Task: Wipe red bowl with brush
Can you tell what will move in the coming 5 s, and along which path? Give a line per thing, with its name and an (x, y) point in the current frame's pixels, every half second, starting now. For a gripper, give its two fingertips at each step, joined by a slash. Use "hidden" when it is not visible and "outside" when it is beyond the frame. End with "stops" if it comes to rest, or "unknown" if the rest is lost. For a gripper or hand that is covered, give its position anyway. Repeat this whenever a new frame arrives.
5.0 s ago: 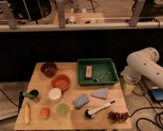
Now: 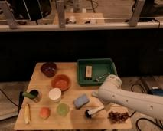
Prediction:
white dish brush with black bristles: (98, 110) (99, 109) (99, 109) (99, 108) (99, 107) (99, 107) (100, 106) (100, 106) (100, 105) stops
robot's right gripper: (106, 109)/(95, 93) (106, 111)/(95, 95) (106, 113)/(95, 97) (105, 115)/(95, 99) (105, 116)/(96, 102) (103, 114)/(98, 106) (103, 110)/(102, 109) (105, 109)/(104, 108) (108, 108)/(107, 107) (106, 105)/(106, 104) (105, 103)/(104, 101)

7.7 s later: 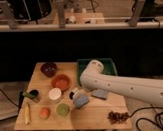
white dish brush with black bristles: (81, 92) (80, 91) (78, 89) (77, 88) (75, 87) (74, 86) (73, 85) (72, 84) (71, 83) (70, 83) (68, 82)
robot's right gripper: (85, 90)/(84, 89) (85, 90)/(85, 89) (86, 90)/(85, 89) (84, 86)/(83, 85) (82, 84)/(82, 83) (79, 83)/(78, 82) (77, 82)/(77, 81) (77, 81)/(76, 80) (75, 80)/(74, 79) (73, 80)/(72, 79) (72, 79)/(72, 79)

